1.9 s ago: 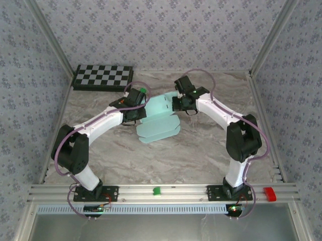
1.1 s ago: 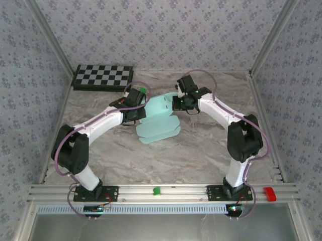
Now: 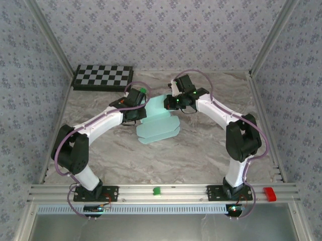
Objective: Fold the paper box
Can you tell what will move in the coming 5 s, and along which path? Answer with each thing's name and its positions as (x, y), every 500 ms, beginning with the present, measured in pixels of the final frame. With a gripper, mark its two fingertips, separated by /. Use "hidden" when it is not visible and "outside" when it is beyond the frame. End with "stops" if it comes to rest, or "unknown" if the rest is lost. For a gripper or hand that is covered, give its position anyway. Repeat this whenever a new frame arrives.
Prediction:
robot's right gripper: (165, 105)/(165, 105) (173, 96)/(176, 96) (191, 94)/(196, 94) (184, 97)/(189, 96) (177, 101)/(182, 99) (172, 105)/(176, 102) (168, 104)/(173, 101) (167, 104)/(171, 101) (165, 106)/(170, 102) stops

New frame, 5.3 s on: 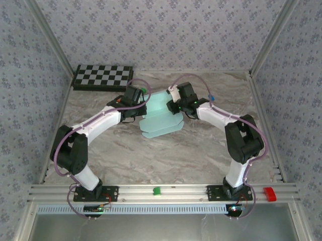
robot's right gripper: (170, 105)/(172, 104) (170, 103)/(172, 102) (170, 102)/(171, 102) (170, 102)/(172, 102) (166, 105)/(168, 104) (163, 107)/(169, 104) (160, 106)/(170, 102) (164, 108)/(172, 105) (166, 109)/(171, 107) (168, 110)/(172, 108) (170, 107)/(173, 106)

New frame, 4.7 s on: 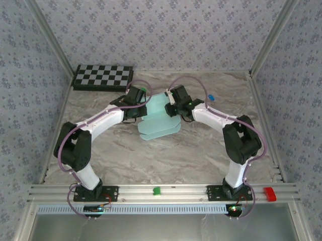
robot's right gripper: (169, 108)/(172, 107) (170, 107)/(173, 106) (172, 106)/(174, 105) (173, 104)/(174, 104) (174, 105)/(175, 105) (174, 106)/(175, 105) (172, 107)/(176, 106) (170, 107)/(177, 105) (163, 107)/(173, 105) (170, 101)/(181, 99) (172, 104)/(181, 103)

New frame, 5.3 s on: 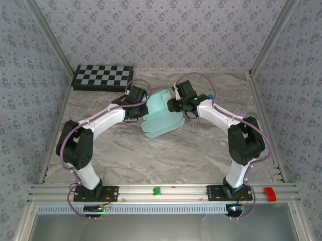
mint green paper box: (161, 113) (162, 114) (163, 113) (163, 114) (163, 115) (163, 115) (163, 116) (162, 115) (162, 114) (161, 113) (159, 106)
robot's right gripper: (171, 105)/(178, 104) (169, 105)/(175, 103) (171, 104)/(174, 103) (174, 104)/(176, 103) (174, 104)/(176, 103) (176, 103)/(177, 103) (175, 104)/(177, 104) (173, 106)/(180, 104) (165, 107)/(175, 104) (173, 95)/(185, 94) (177, 105)/(186, 107)

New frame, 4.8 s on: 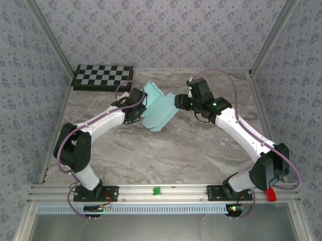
mint green paper box: (158, 106) (160, 107) (160, 106) (161, 106) (163, 107) (167, 109) (169, 112) (172, 115) stops
robot's left gripper: (137, 111)/(137, 110) (138, 115)/(139, 114) (138, 115)/(138, 114) (138, 115)/(138, 114) (139, 117)/(143, 111) (137, 118)/(149, 107) (135, 104)/(150, 99) (140, 105)/(151, 104) (143, 115)/(147, 115) (145, 121)/(148, 120) (146, 119)/(149, 119)
robot's right gripper: (178, 100)/(189, 101) (173, 108)/(181, 111) (172, 112)/(176, 114) (171, 113)/(172, 113) (175, 114)/(176, 114) (179, 110)/(179, 110) (187, 109)/(187, 109) (185, 108)/(186, 108) (181, 106)/(181, 106) (178, 105)/(178, 105) (177, 103)/(177, 101)

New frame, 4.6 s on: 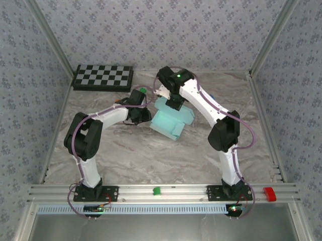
robot's left gripper: (145, 119)/(149, 118) (146, 120)/(150, 119) (149, 119)/(153, 118) (149, 119)/(152, 117) (150, 113)/(150, 113) (151, 117)/(151, 117) (154, 119)/(154, 119) (157, 123)/(157, 122) (154, 122)/(155, 122) (143, 119)/(148, 119) (138, 114)/(145, 116)
robot's right gripper: (178, 104)/(178, 104) (176, 103)/(176, 101) (174, 103)/(176, 95) (175, 96)/(181, 87) (203, 106)/(215, 104) (202, 131)/(211, 133) (195, 123)/(203, 126) (194, 115)/(202, 117) (192, 107)/(199, 109) (194, 109)/(202, 110) (196, 117)/(204, 117)

